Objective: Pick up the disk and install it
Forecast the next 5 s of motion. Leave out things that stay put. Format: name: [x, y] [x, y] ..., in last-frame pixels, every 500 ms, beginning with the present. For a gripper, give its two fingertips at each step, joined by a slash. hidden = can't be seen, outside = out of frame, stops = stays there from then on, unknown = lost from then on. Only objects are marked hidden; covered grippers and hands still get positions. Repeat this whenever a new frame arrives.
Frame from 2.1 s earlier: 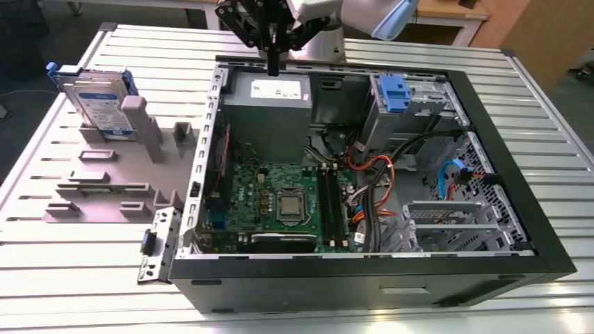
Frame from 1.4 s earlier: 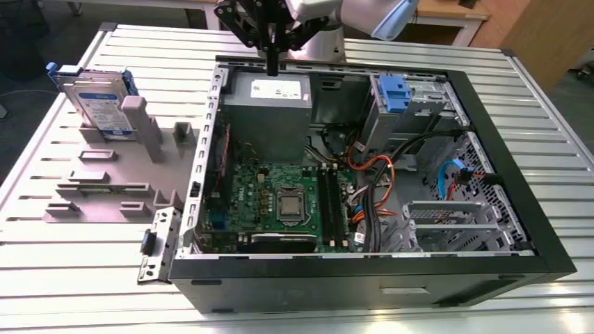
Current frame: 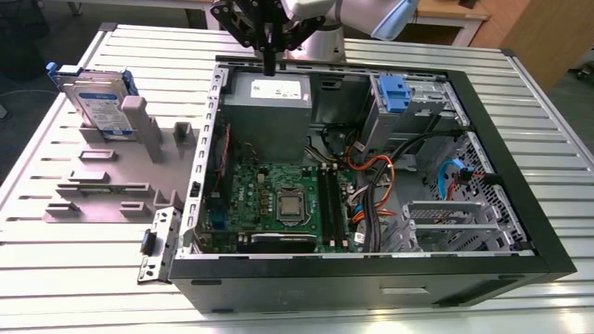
gripper: [270, 71]/[270, 71] [268, 71]/[268, 71] [267, 71]/[267, 71] [267, 71]/[266, 71] [266, 71]/[265, 71] [264, 71]/[264, 71] [262, 71]/[262, 71] stops

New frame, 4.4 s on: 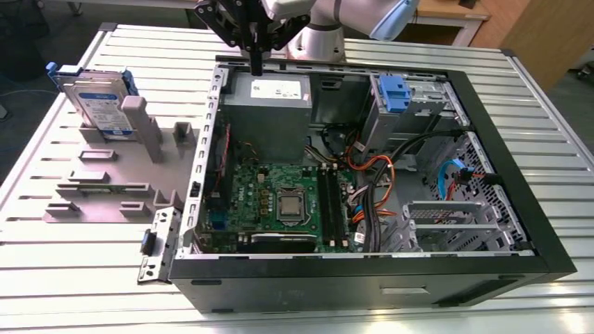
gripper: [258, 71]/[257, 71] [258, 71]/[257, 71] [257, 71]/[257, 71] [256, 71]/[255, 71] [255, 71]/[255, 71] [254, 71]/[253, 71] [251, 71]/[251, 71] [248, 71]/[248, 71] stops

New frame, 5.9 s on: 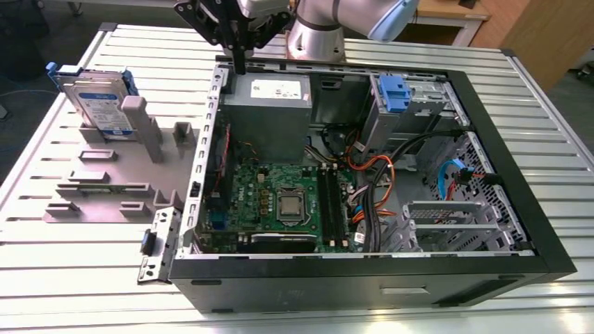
gripper: [242, 70]/[241, 70] [232, 67]/[232, 67] [220, 66]/[220, 66] [215, 65]/[214, 65] [215, 65]/[214, 65] [214, 65]/[213, 65] [213, 65]/[212, 65] [211, 65]/[210, 65] stops

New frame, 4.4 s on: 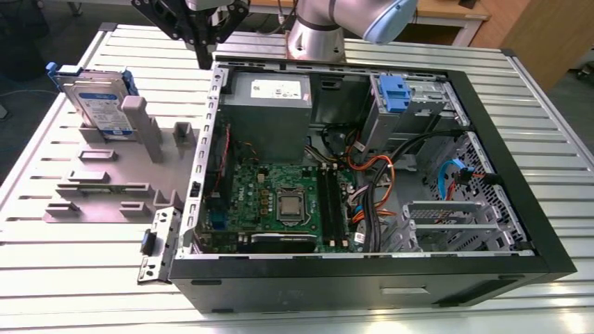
gripper: [207, 65]/[207, 65] [207, 65]/[206, 65] [205, 65]/[205, 65] [203, 65]/[203, 65] [202, 65]/[201, 65] [200, 65]/[200, 65] [198, 65]/[198, 65] [196, 65]/[195, 65] [191, 64]/[190, 64] [185, 63]/[184, 63] [179, 62]/[178, 62]

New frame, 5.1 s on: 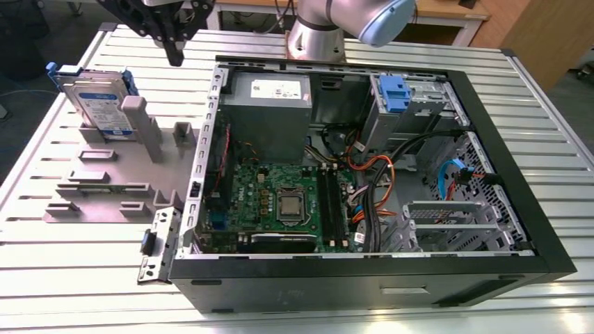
gripper: [178, 62]/[177, 62] [176, 62]/[176, 62] [176, 62]/[176, 62] [175, 62]/[175, 62] [171, 60]/[170, 60] [161, 56]/[160, 56] [149, 53]/[149, 53] [136, 51]/[136, 51] [124, 48]/[124, 48] [117, 47]/[116, 47] [116, 47]/[116, 47]

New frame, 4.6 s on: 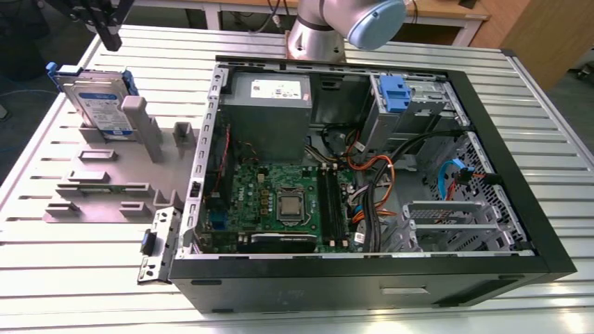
gripper: [116, 47]/[116, 47] [116, 47]/[116, 47] [116, 47]/[116, 47] [113, 47]/[113, 47] [98, 47]/[98, 47] [82, 47]/[82, 47] [67, 48]/[67, 48] [56, 48]/[56, 48] stops

